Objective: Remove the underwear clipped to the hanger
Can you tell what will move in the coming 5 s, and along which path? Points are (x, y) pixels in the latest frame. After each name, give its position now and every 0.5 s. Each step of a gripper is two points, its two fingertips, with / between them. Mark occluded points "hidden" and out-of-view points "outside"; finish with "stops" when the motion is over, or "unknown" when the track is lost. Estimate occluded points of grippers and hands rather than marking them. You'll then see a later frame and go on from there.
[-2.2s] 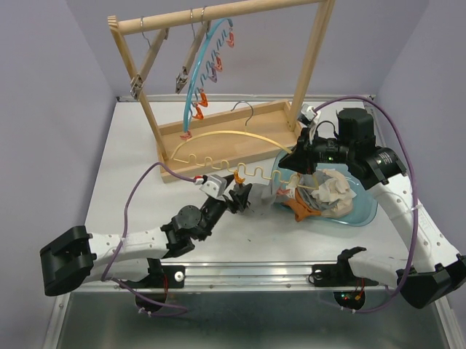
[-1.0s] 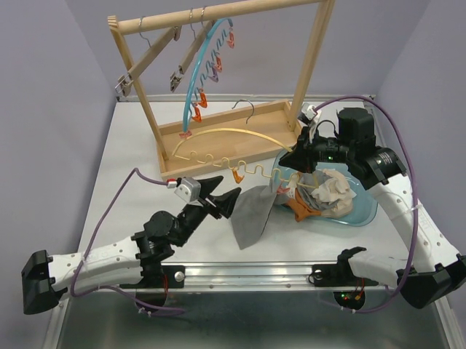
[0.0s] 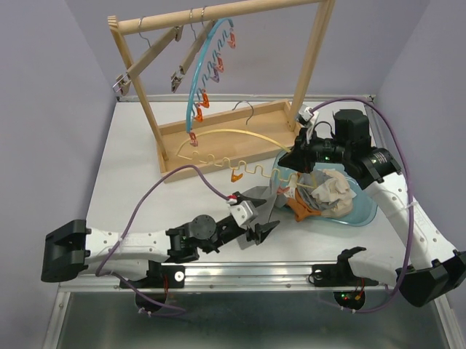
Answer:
yellow curved clip hanger: (247, 149) (247, 149) (247, 149) (248, 150) (253, 150) (265, 147) (276, 119) (278, 77) (270, 54) (257, 54) (257, 59)
robot's left gripper: (266, 200)/(279, 220) (279, 192)/(295, 210) (281, 181)/(298, 195) (284, 180)/(292, 185) (282, 179)/(298, 192) (258, 184)/(275, 202) (224, 185)/(243, 201) (221, 194)/(240, 209) (218, 195)/(236, 210) (214, 196)/(232, 210) (212, 195)/(231, 209)
robot's right gripper: (277, 162)/(278, 160) (277, 163)/(278, 161) (277, 163)/(278, 161) (279, 163)/(280, 161) (282, 163)/(284, 161) (293, 163)/(295, 161) (306, 146)/(309, 144) (307, 89)/(310, 87) (294, 68)/(297, 66) (282, 72)/(286, 70) (289, 91)/(318, 72)

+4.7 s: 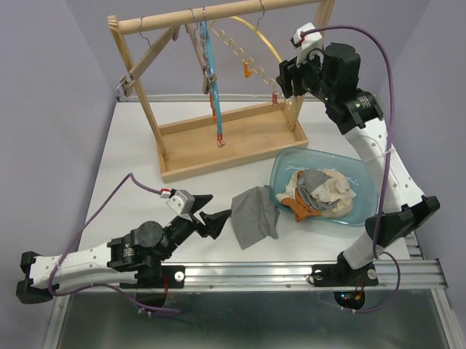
yellow curved clip hanger: (253, 54) (258, 61) (255, 63) (253, 61) (253, 62) (255, 64) (259, 62) (258, 61) (258, 60) stops
grey underwear: (255, 216) (255, 216) (255, 216) (255, 216) (255, 216) (255, 216) (255, 216) (251, 216) (246, 213) (245, 212) (284, 192)
robot's left gripper: (213, 195)/(231, 209) (211, 193)/(230, 207) (202, 179)/(225, 194) (181, 159)/(207, 166) (167, 164)/(194, 168) (165, 165)/(192, 168) stops
robot's right gripper: (277, 77)/(293, 67) (298, 103)/(328, 84) (302, 155)/(327, 135) (290, 184)/(305, 159) (276, 205)/(278, 178) (269, 218)/(262, 192) (263, 233)/(252, 211) (261, 231)/(252, 213) (253, 222)/(253, 222) (254, 211)/(254, 211) (299, 170)/(299, 170)

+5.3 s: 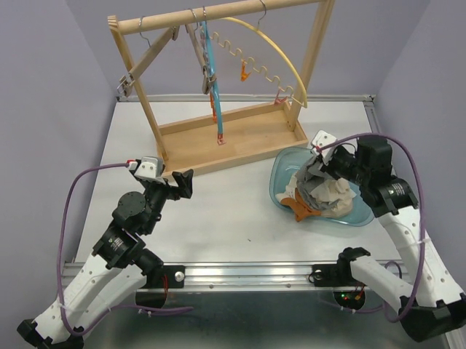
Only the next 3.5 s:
grey underwear: (311, 177) (305, 180) (301, 181) (305, 180) stops
robot's left gripper: (165, 165)/(191, 169) (165, 165)/(192, 169) (166, 165)/(192, 169) (166, 165)/(193, 170) (145, 161)/(172, 158) (132, 160)/(157, 153) stops
robot's right gripper: (317, 156)/(317, 156) (303, 174)/(306, 170) (301, 180)/(318, 159) (325, 153)/(353, 147) (350, 145)/(377, 150) (351, 142)/(376, 149) (359, 138)/(384, 149) (361, 137)/(386, 149)

